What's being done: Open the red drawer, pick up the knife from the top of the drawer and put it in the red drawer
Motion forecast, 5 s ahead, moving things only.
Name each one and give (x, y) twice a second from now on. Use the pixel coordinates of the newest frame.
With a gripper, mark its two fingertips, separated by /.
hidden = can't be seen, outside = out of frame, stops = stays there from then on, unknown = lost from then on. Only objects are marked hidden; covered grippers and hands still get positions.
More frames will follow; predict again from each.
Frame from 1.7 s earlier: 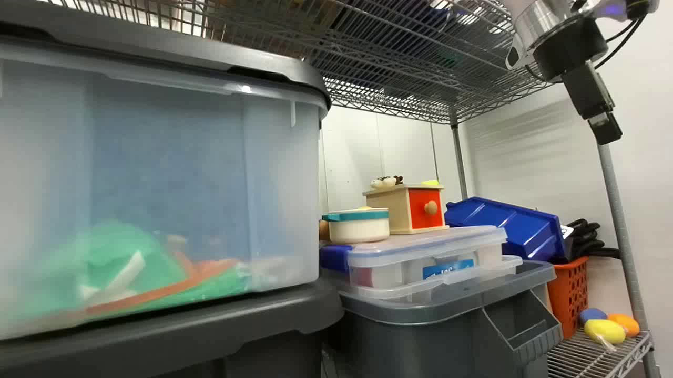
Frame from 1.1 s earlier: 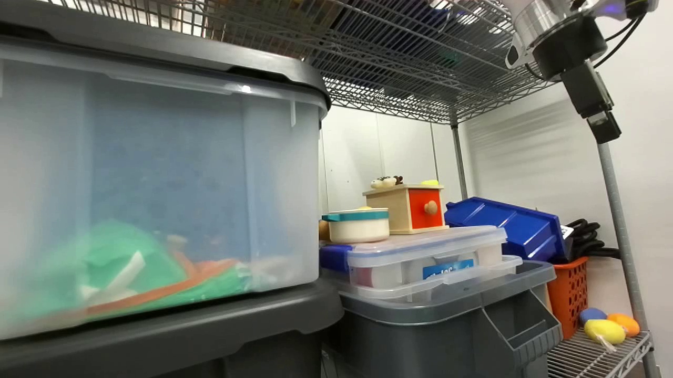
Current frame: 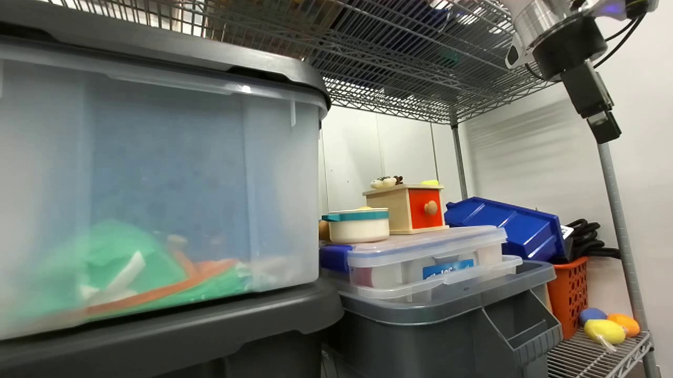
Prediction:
gripper: (612, 138)/(609, 141) (612, 138)/(609, 141) (612, 144)/(610, 148) (603, 153)/(595, 159) (593, 169)/(575, 176) (564, 180)/(545, 188) (547, 193)/(531, 200) (545, 194)/(532, 201) (545, 203)/(525, 215) (524, 210)/(497, 221) (489, 196)/(462, 204)

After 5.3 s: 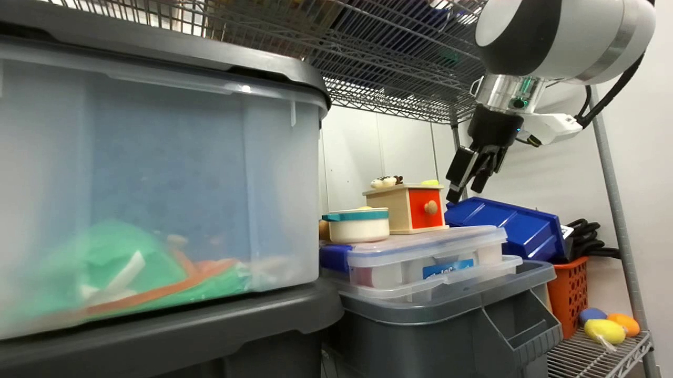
gripper: (473, 191)/(451, 201) (474, 194)/(453, 204) (510, 210)/(485, 222) (510, 207)/(482, 220) (517, 207)/(490, 223) (520, 209)/(495, 229) (522, 211)/(498, 235) (542, 220)/(509, 242) (544, 232)/(501, 244) stops

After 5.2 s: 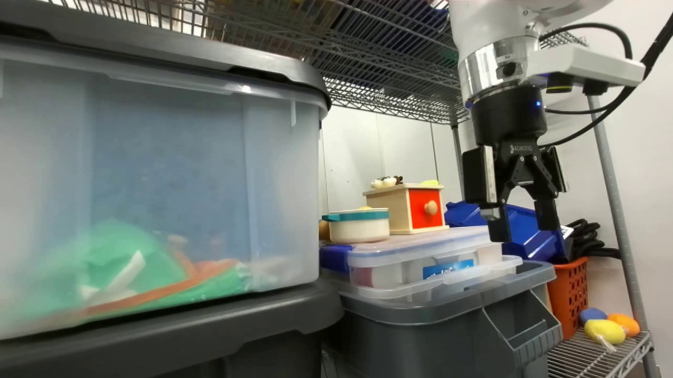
gripper: (544, 230)/(500, 240) (544, 230)/(501, 241) (549, 219)/(505, 228) (554, 201)/(511, 207) (546, 201)/(505, 206) (521, 202)/(485, 208) (501, 199)/(468, 205) (480, 200)/(451, 206) (471, 204)/(443, 210) (467, 211)/(439, 217) (460, 208)/(433, 215)

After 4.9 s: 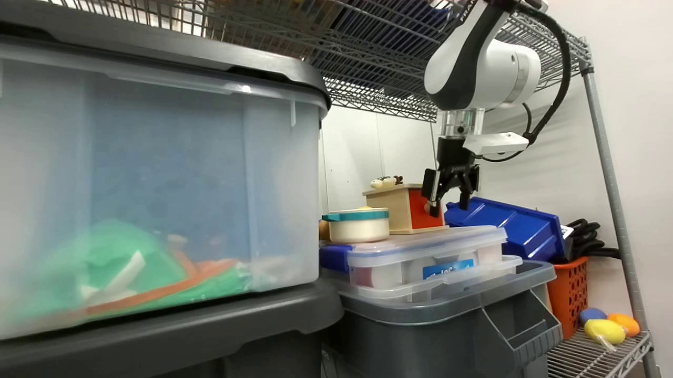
gripper: (461, 209)/(434, 216) (453, 205)/(427, 211) (448, 207)/(426, 212) (441, 214)/(434, 216) (438, 217)/(437, 217) (444, 209)/(427, 213) (445, 203)/(420, 208) (442, 213)/(419, 218) (442, 213)/(419, 219) (437, 212)/(416, 216) (428, 214)/(419, 216)

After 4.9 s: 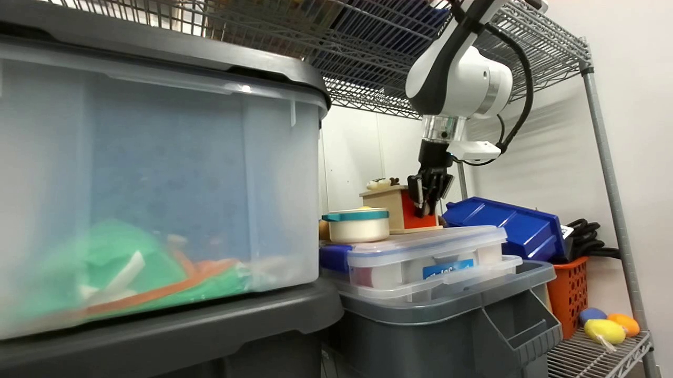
red drawer with wooden knob: (417, 209) (417, 209) (417, 209) (418, 209) (421, 208) (423, 208) (426, 208) (428, 208) stops
gripper: (428, 214)/(418, 216) (427, 214)/(419, 216) (427, 213)/(418, 215) (429, 213)/(420, 215) (433, 213)/(424, 215) (436, 213)/(427, 214) (441, 213)/(432, 215) (445, 213)/(437, 215) (447, 213)/(439, 215) stops

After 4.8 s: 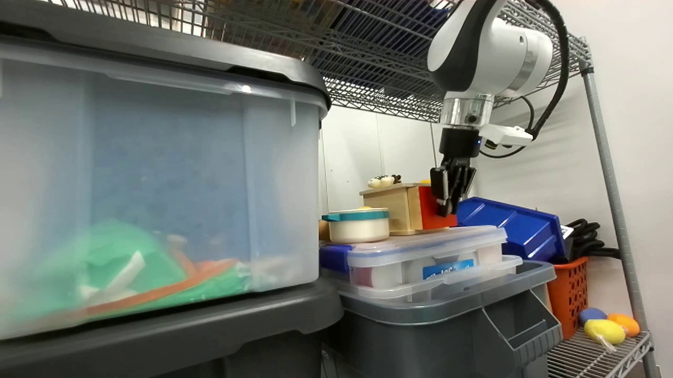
gripper: (449, 213)/(441, 215) (452, 212)/(443, 214) (459, 204)/(439, 209) (465, 193)/(443, 198) (463, 174)/(442, 179) (450, 162)/(429, 167) (445, 173)/(425, 178) (445, 175)/(424, 180) (441, 173)/(421, 178) (440, 173)/(420, 179) (437, 177)/(422, 182)

